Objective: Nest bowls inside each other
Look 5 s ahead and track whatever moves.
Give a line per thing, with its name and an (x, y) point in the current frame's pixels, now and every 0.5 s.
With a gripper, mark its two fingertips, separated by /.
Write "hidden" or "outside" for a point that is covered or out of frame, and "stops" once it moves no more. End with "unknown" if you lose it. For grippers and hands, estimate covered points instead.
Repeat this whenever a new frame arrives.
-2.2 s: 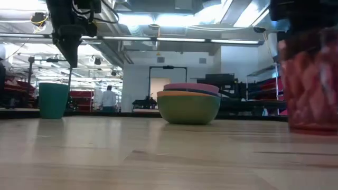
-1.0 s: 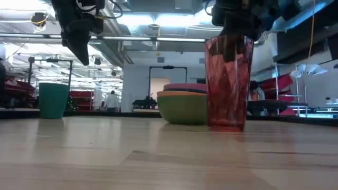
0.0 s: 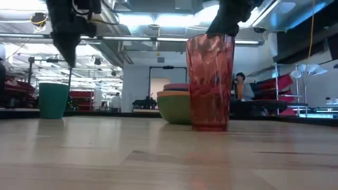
teal plastic cup: (53, 100) (53, 100) (53, 100) (58, 97) (70, 89) (87, 76) (121, 48) (144, 30) (169, 10) (193, 6) (195, 19)
left gripper: (71, 68)/(75, 67) (63, 74)/(67, 74) (55, 81)/(59, 80) (55, 82)/(59, 81) (68, 75)/(71, 74) (85, 63)/(87, 61) (115, 33)/(118, 32) (130, 20)/(134, 18) outside outside outside
right gripper: (207, 37)/(221, 37) (220, 36)/(229, 37) (233, 35)/(238, 36) (242, 37)/(244, 38) (245, 42)/(247, 44) (248, 48)/(249, 51) (245, 54)/(247, 57) (245, 54)/(246, 57) (245, 55)/(246, 57) (246, 56)/(247, 59) (247, 58)/(249, 61)

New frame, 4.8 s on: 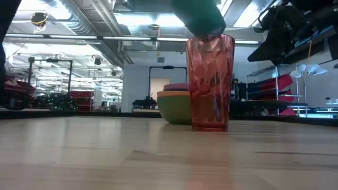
red translucent tumbler: (210, 81) (203, 82) (198, 81) (194, 81) (193, 81) (193, 81) (193, 81) (193, 81) (193, 81) (193, 81) (186, 81)
teal plastic cup: (198, 12) (190, 29) (189, 34) (193, 71) (193, 82) (193, 82) (193, 82) (193, 82) (193, 82) (193, 82) (187, 82)
left gripper: outside (178, 11)/(181, 9) (177, 15)/(184, 4) (172, 9)/(181, 8) (166, 20)/(175, 7) outside (124, 5)/(127, 3) (133, 29)/(135, 26) (120, 19)/(121, 16) (109, 19)/(110, 16) (107, 20)/(109, 17)
right gripper: (247, 58)/(248, 61) (248, 58)/(250, 61) (248, 58)/(250, 61) (249, 61)/(251, 63) (250, 61)/(252, 63) (253, 45)/(255, 48) (258, 47)/(260, 50) (253, 52)/(255, 54) (249, 49)/(251, 51) (239, 52)/(241, 55) (224, 59)/(226, 62)

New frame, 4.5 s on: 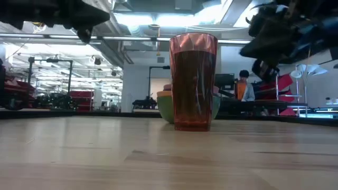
red translucent tumbler: (193, 81) (186, 81) (179, 80) (169, 80) (152, 80) (147, 80) (140, 81) (133, 82) stops
teal plastic cup: (193, 82) (187, 82) (180, 82) (169, 82) (152, 81) (147, 81) (140, 81) (134, 83) stops
left gripper: (109, 19)/(110, 16) (107, 20)/(109, 17) (106, 21)/(107, 18) (105, 22)/(106, 20) (105, 24)/(106, 21) (105, 25)/(106, 22) stops
right gripper: (239, 52)/(241, 55) (224, 59)/(226, 62) (209, 65)/(211, 68) (192, 69)/(194, 72) (181, 62)/(183, 65) (172, 58)/(174, 61) (150, 63)/(152, 67) (149, 60)/(151, 64) (159, 59)/(161, 61) (182, 78)/(185, 80) (192, 95)/(196, 97)

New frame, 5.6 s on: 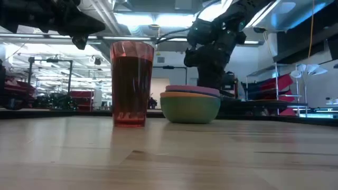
green bowl: (190, 109) (197, 109) (202, 109) (204, 109) stops
orange bowl: (190, 106) (197, 105) (201, 104) stops
dark blue bowl: (192, 103) (199, 102) (203, 100) (206, 99) stops
pink bowl: (192, 98) (200, 97) (204, 94) (206, 93) stops
left gripper: (105, 28)/(106, 25) (105, 28)/(106, 25) (105, 28)/(106, 25) (105, 28)/(106, 25) (97, 14)/(98, 10) (93, 13)/(94, 10) (92, 19)/(93, 15) (91, 26)/(92, 23) (91, 35)/(91, 32) (90, 47)/(91, 45) (91, 50)/(91, 47)
right gripper: (204, 101)/(208, 102) (211, 100)/(215, 100) (216, 99)/(221, 99) (221, 96)/(226, 96) (215, 73)/(219, 74) (228, 50)/(230, 52) (241, 40)/(243, 43) (249, 33)/(251, 36) (256, 33)/(258, 36) (262, 43)/(264, 46) (262, 53)/(264, 56)

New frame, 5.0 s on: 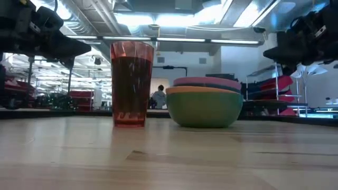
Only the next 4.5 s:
left gripper: (91, 50)/(91, 47) (92, 52)/(92, 49) (92, 52)/(92, 49) (94, 65)/(95, 63) (96, 70)/(96, 68) (93, 51)/(93, 47) (91, 45)/(91, 42) (92, 47)/(92, 45) stops
right gripper: (262, 53)/(264, 56) (261, 59)/(262, 62) (261, 59)/(262, 62) (261, 63)/(262, 66) (261, 62)/(262, 65) (263, 51)/(265, 54) stops

